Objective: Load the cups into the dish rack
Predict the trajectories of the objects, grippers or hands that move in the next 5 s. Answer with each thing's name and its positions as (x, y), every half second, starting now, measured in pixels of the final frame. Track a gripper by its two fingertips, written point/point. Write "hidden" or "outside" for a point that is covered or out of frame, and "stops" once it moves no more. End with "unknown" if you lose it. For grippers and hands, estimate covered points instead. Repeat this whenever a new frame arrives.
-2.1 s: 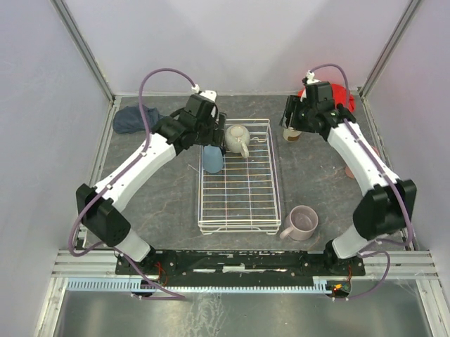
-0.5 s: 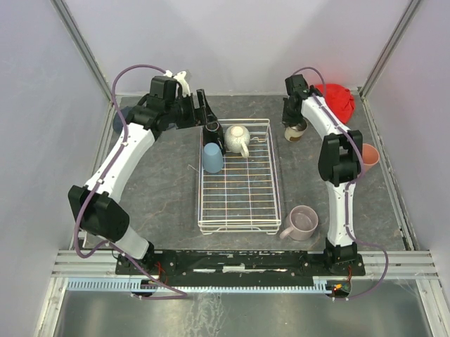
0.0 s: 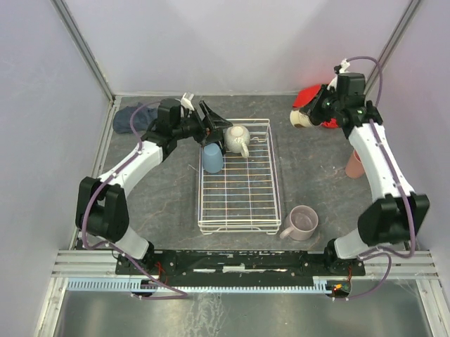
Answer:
cream and brown cup: (302, 119) (278, 114) (262, 113) (253, 117) (244, 121) (240, 121) (238, 124) (237, 150) (229, 171) (220, 183) (214, 183)
robot's left gripper: (222, 136)/(232, 125) (235, 125)/(238, 110) (234, 127)/(236, 111) (234, 125)/(237, 109) (234, 129)/(237, 113) (235, 127)/(236, 110) (234, 127)/(235, 114) (223, 148)/(233, 141) (212, 169)/(228, 168) (207, 177)/(224, 179) (203, 178)/(220, 180)
robot's right gripper: (301, 110)/(301, 110) (279, 111)/(279, 111) (258, 111)/(258, 111) (248, 114)/(248, 114) (246, 114)/(246, 114) (243, 113)/(243, 113) (242, 114)/(242, 115) (247, 127)/(252, 131) (263, 127)/(269, 132) (265, 130)/(271, 135) (266, 130)/(272, 135)

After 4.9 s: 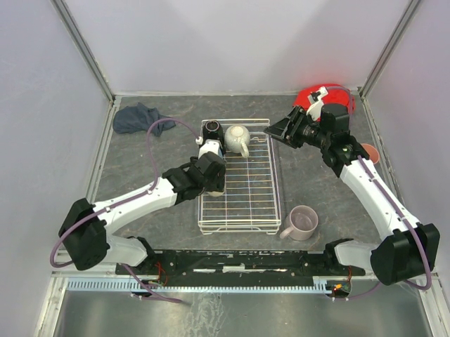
salmon pink tumbler: (361, 161) (361, 161) (361, 161) (361, 161) (361, 161) (361, 161) (358, 156) (353, 145) (347, 133) (301, 112) (277, 107)
robot's left gripper: (203, 179)/(220, 181) (203, 175)/(220, 177) (201, 173)/(223, 176) (201, 163)/(226, 165) (222, 140)/(248, 142) (233, 145)/(257, 147) (239, 139)/(263, 141) (243, 136)/(266, 137) (243, 136)/(260, 129) (256, 126)/(262, 112) (251, 121)/(255, 105)
robot's right gripper: (266, 130)/(272, 135) (267, 130)/(274, 135) (266, 132)/(273, 137) (281, 131)/(291, 136) (331, 140)/(346, 146) (341, 146)/(354, 151) (347, 151)/(361, 156) (349, 156)/(352, 158) (342, 126)/(342, 126) (297, 103)/(297, 103) (284, 99)/(284, 99)

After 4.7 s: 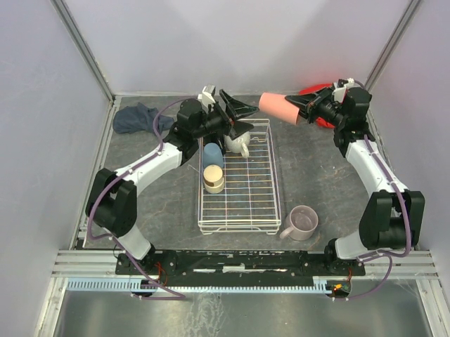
salmon pink tumbler: (280, 107) (274, 108) (267, 112) (264, 113) (256, 122) (246, 157) (231, 181) (222, 196) (218, 202) stops
robot's left gripper: (253, 125)/(258, 109) (253, 118)/(257, 102) (254, 118)/(258, 102) (254, 114)/(257, 103) (247, 124)/(251, 113) (227, 152)/(240, 148) (215, 176)/(232, 176) (205, 186)/(223, 188) (203, 193)/(222, 198) stops
robot's right gripper: (287, 99)/(287, 99) (279, 100)/(279, 100) (272, 103)/(272, 103) (269, 104)/(269, 104) (268, 109)/(269, 116) (274, 118)/(281, 125) (275, 123)/(282, 130) (277, 124)/(283, 132) (278, 126)/(285, 133) stops

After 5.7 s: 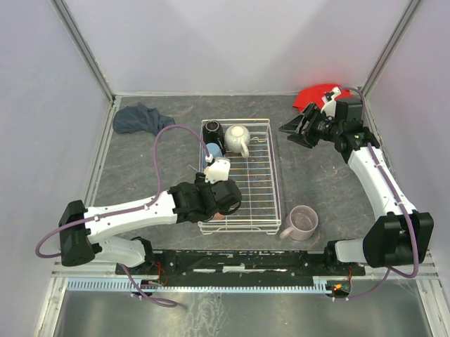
large mauve mug: (301, 223) (301, 223) (301, 223) (301, 223) (302, 222) (304, 220) (309, 214) (314, 190) (309, 144) (299, 115) (290, 111)
robot's left gripper: (206, 194)/(224, 198) (201, 195)/(224, 200) (200, 172)/(229, 175) (208, 149)/(234, 148) (230, 155)/(252, 157) (225, 152)/(245, 153) (224, 150)/(244, 151) (243, 159)/(258, 156) (257, 157)/(267, 144) (266, 151)/(272, 135) (277, 135)/(280, 120)
robot's right gripper: (281, 129)/(288, 136) (281, 134)/(289, 142) (301, 166)/(313, 174) (302, 197)/(313, 203) (296, 204)/(307, 212) (292, 205)/(302, 212) (299, 208)/(299, 208) (304, 181)/(304, 181) (307, 136)/(307, 136) (305, 106)/(305, 106) (289, 108)/(289, 108)

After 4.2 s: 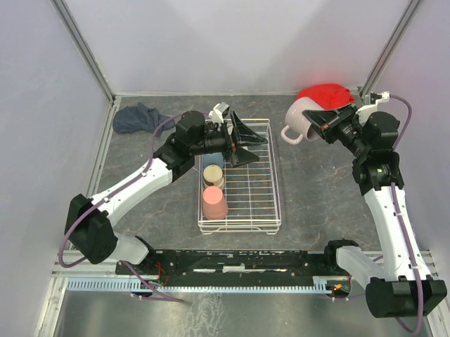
large mauve mug: (302, 120) (295, 110) (284, 112) (277, 114) (275, 115) (272, 116) (259, 140) (251, 162) (250, 166) (250, 169) (251, 170)
robot's left gripper: (260, 158)/(267, 142) (272, 142)/(277, 125) (278, 135)/(280, 126) (278, 134)/(279, 130) (280, 136)/(280, 133) (273, 138)/(275, 137) (254, 161)/(257, 162) (244, 178)/(248, 179) (243, 181)/(247, 182) (244, 183)/(247, 185) (244, 185)/(248, 186)
robot's right gripper: (306, 113)/(306, 113) (301, 104)/(301, 104) (282, 109)/(282, 109) (281, 106)/(281, 106) (279, 106)/(279, 106) (280, 113)/(280, 114) (280, 130)/(288, 138) (292, 130)/(306, 136) (292, 133)/(307, 140) stops

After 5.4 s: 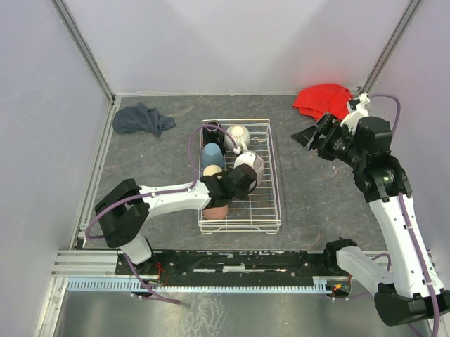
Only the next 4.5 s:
cream and brown cup: (214, 179) (214, 179) (214, 179) (214, 179) (214, 179) (214, 179) (214, 179) (218, 168) (222, 157) (222, 156)
salmon pink tumbler: (214, 204) (214, 206) (214, 208) (214, 209) (214, 209) (214, 209) (214, 209) (218, 197) (221, 185) (221, 184)
large mauve mug: (250, 171) (250, 172) (250, 173) (250, 173) (250, 173) (250, 173) (250, 173) (253, 164) (256, 154) (257, 154)
white wire dish rack: (238, 176) (238, 176) (238, 176) (238, 176) (238, 176) (238, 176) (238, 176) (242, 166) (246, 156) (246, 156)
black mug: (214, 135) (214, 135) (214, 135) (214, 135) (214, 135) (214, 135) (214, 135) (218, 126) (224, 116) (224, 116)
round off-white mug: (238, 139) (238, 139) (238, 139) (238, 139) (238, 139) (238, 139) (238, 139) (241, 131) (246, 121) (247, 121)
blue cup: (212, 158) (212, 158) (212, 158) (212, 158) (212, 158) (212, 158) (212, 158) (217, 148) (222, 138) (222, 137)
robot's left gripper: (243, 186)/(247, 187) (238, 189)/(249, 192) (234, 183)/(248, 186) (229, 165)/(247, 167) (176, 142)/(194, 135) (174, 153)/(191, 145) (172, 151)/(188, 143) (171, 152)/(187, 144) (171, 152)/(188, 144) (167, 149)/(188, 139)
robot's right gripper: (294, 135)/(308, 141) (291, 137)/(305, 144) (286, 144)/(300, 151) (274, 158)/(289, 162) (273, 161)/(286, 163) (270, 151)/(276, 152) (273, 148)/(273, 148) (276, 140)/(276, 140) (279, 128)/(285, 129) (282, 121)/(302, 126)

